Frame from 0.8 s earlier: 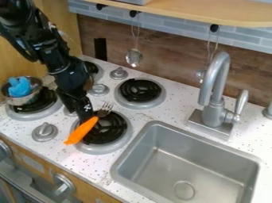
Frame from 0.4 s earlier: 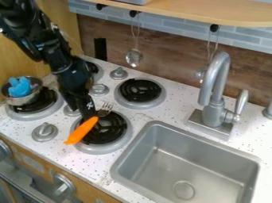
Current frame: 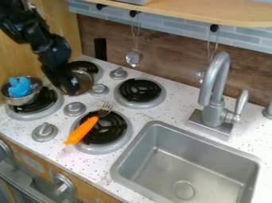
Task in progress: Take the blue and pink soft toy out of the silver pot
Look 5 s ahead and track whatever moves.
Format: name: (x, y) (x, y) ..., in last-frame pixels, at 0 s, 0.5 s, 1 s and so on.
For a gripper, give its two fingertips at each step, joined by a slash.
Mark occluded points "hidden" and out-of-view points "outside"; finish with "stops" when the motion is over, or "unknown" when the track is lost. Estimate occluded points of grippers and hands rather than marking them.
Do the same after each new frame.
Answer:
blue and pink soft toy: (20, 88) (20, 88) (20, 88) (19, 89) (19, 90) (20, 90) (23, 88) (32, 71) (43, 74) (37, 82) (52, 88)
black robot gripper: (73, 93)/(58, 86) (43, 84)/(26, 78) (29, 88)/(11, 81) (28, 93)/(11, 87) (25, 94)/(16, 89) (25, 93)/(19, 89) (28, 91)/(23, 86) (34, 75)/(29, 71) (42, 79)/(39, 73) (38, 88)/(34, 82) (54, 93)/(49, 88)

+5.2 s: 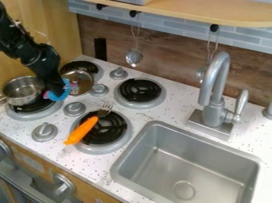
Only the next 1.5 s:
blue and pink soft toy: (58, 90) (79, 92) (91, 96) (92, 96)
black robot gripper: (60, 95)/(55, 90) (81, 96)/(77, 91) (93, 100)/(88, 95) (96, 100)/(84, 94)

